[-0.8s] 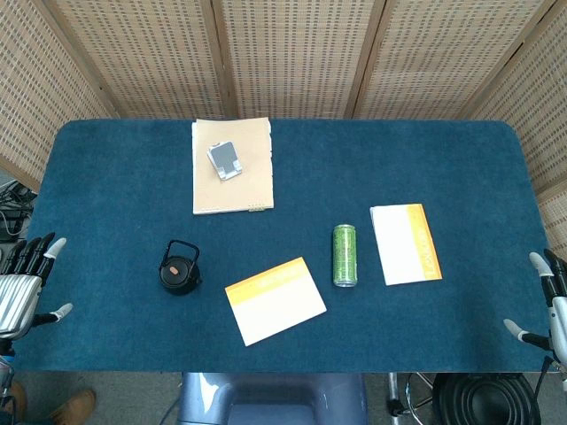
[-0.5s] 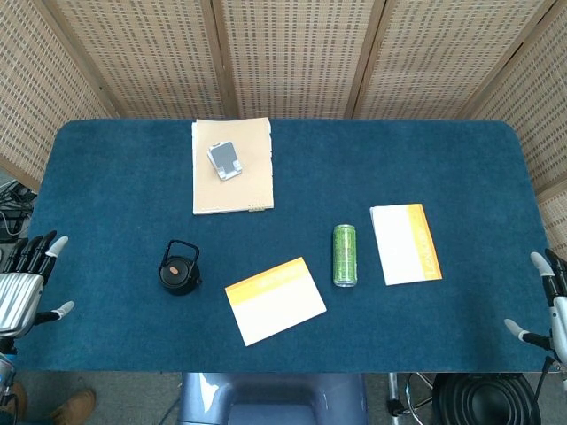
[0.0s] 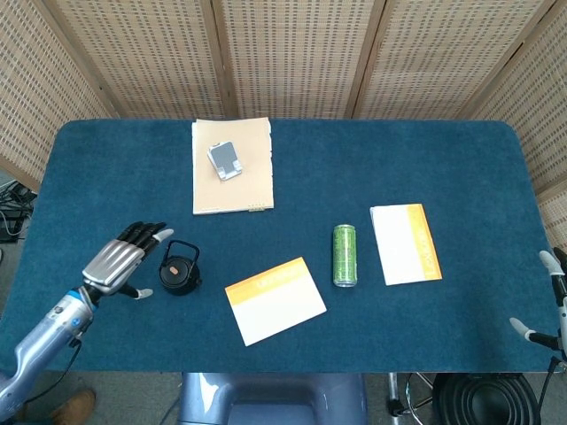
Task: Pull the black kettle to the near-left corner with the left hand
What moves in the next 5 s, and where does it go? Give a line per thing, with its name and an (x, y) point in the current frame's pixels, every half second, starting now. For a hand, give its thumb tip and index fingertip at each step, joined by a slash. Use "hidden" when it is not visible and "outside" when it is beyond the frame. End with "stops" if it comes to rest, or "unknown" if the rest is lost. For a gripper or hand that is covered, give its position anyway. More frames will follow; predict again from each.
small black kettle: (180, 270) (180, 270) (177, 275) (172, 283) (171, 287) (169, 289) (169, 289) (169, 289) (170, 289) (171, 291) (166, 295)
left robot hand: (152, 291)/(173, 231) (175, 292)/(198, 234) (187, 293)/(209, 237) (173, 304)/(197, 249) (151, 328)/(179, 274) (144, 337)/(165, 296) (144, 337)/(162, 305) (144, 340)/(162, 307) (146, 343)/(163, 310) (149, 344)/(160, 314) (146, 339)/(137, 328)

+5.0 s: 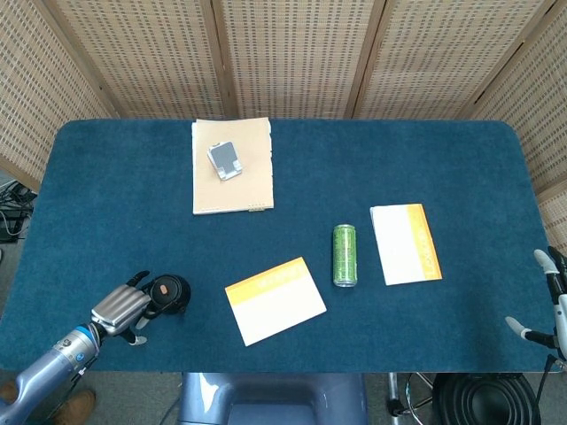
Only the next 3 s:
small black kettle: (166, 295) (142, 305) (144, 309) (137, 300) (127, 292) (121, 280) (128, 267)
left robot hand: (146, 339)/(137, 328) (153, 328)/(127, 315) (153, 330)/(121, 318) (147, 311)/(119, 312) (142, 296)/(118, 307) (143, 283)/(125, 294) (150, 272)/(133, 282)

